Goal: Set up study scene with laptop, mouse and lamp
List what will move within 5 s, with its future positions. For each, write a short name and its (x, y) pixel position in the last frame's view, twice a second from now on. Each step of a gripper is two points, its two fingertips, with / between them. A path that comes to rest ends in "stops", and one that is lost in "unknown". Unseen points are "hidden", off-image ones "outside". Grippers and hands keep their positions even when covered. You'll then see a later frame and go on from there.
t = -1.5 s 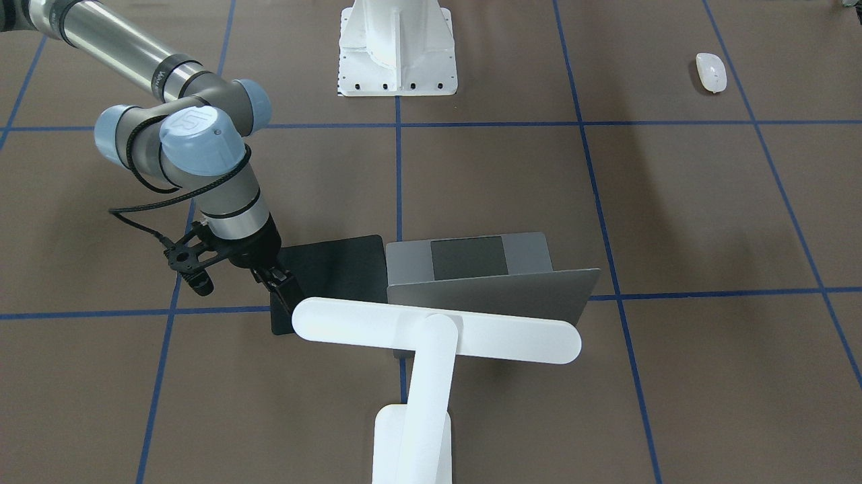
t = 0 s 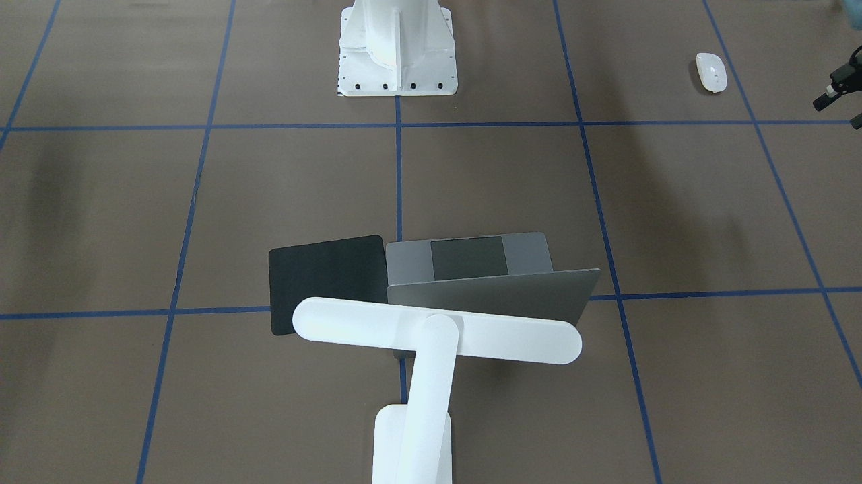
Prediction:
robot's left gripper: (853, 126)/(818, 108) (815, 120)/(774, 110) (785, 92)/(746, 85) (769, 76)/(731, 70) (753, 69)/(715, 64) (744, 64)/(706, 59) (738, 67)/(701, 62) (735, 71)/(698, 65) (734, 70)/(697, 63) (731, 70)/(696, 64) (725, 70)/(699, 66)

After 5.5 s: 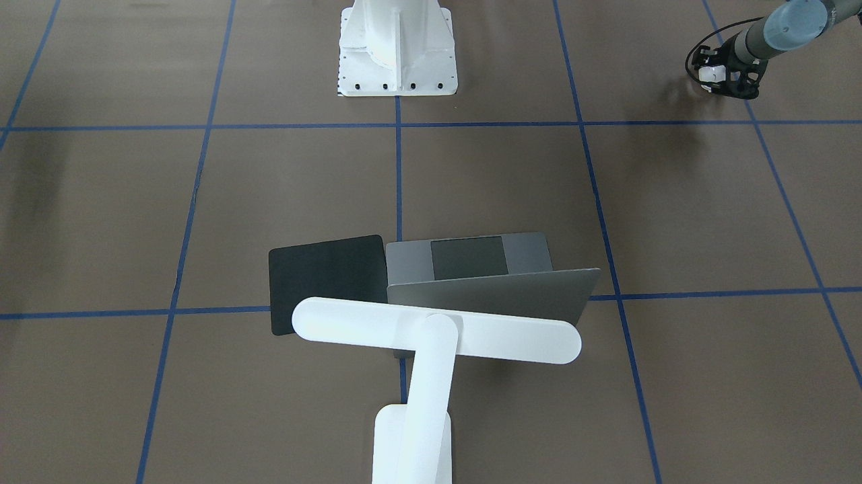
white computer mouse: (711, 73) (697, 69) (680, 67) (652, 74) (611, 99) (563, 122) (497, 145) (429, 182) (371, 223) (347, 266) (351, 271)
robot's left gripper: (722, 70)/(698, 65) (706, 66)/(683, 60) (684, 62)/(661, 55) (662, 71)/(638, 65) (627, 94)/(602, 90) (564, 119)/(536, 117) (488, 144)/(456, 145) (415, 184)/(381, 187) (371, 231)/(337, 236) (371, 259)/(338, 264) (370, 256)/(331, 262)

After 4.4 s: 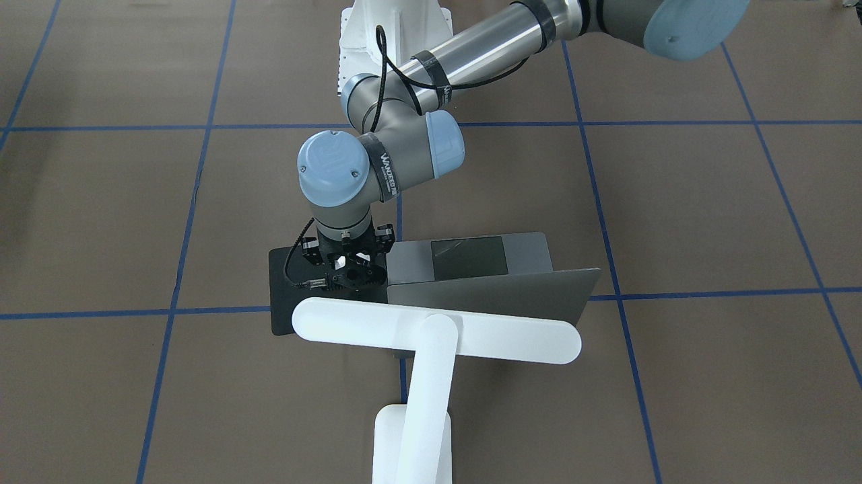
white computer mouse: (346, 265) (351, 270) (355, 276) stops
robot's left gripper: (370, 256)/(337, 261) (369, 258)/(333, 262) (372, 254)/(322, 260) (399, 241)/(347, 243) (519, 220)/(467, 214) (672, 219)/(617, 204) (843, 216)/(783, 198) outside outside outside outside

